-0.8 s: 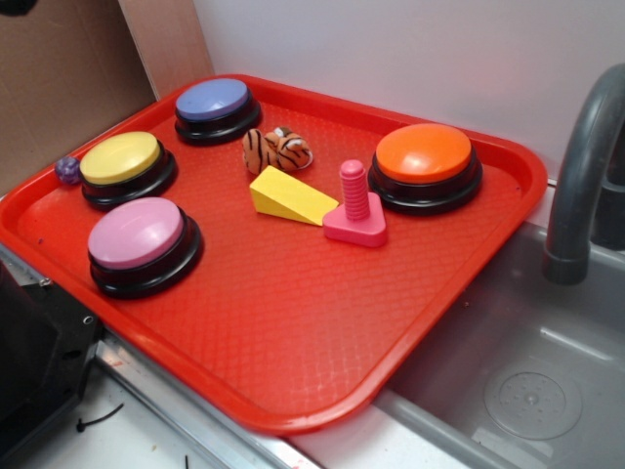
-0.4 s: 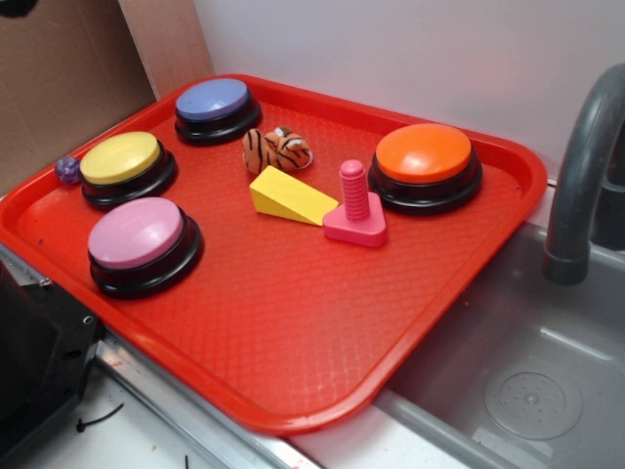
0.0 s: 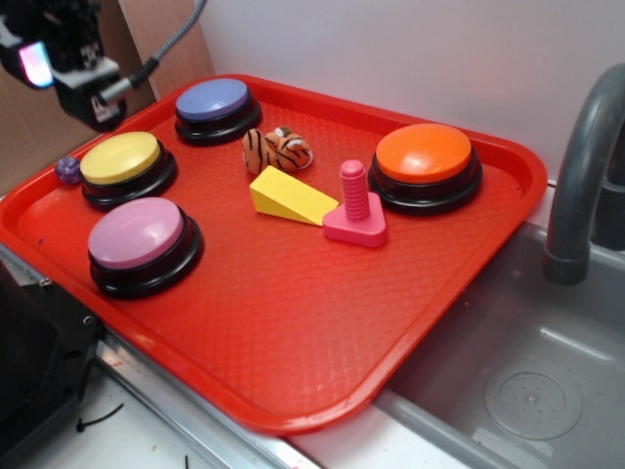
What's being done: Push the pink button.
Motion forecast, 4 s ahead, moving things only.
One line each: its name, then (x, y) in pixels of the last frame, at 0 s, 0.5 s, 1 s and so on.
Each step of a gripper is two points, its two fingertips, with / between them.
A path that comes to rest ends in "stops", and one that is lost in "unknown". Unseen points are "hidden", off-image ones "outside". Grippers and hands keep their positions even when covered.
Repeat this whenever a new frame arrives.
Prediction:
robot's right gripper: (55, 82)/(109, 112) (74, 174)/(119, 205) (104, 205)/(140, 235) (128, 214)/(162, 247) (104, 185)/(140, 216) (90, 144)/(127, 173) (91, 123)/(127, 150) (94, 106)/(131, 130) (90, 85)/(125, 107)

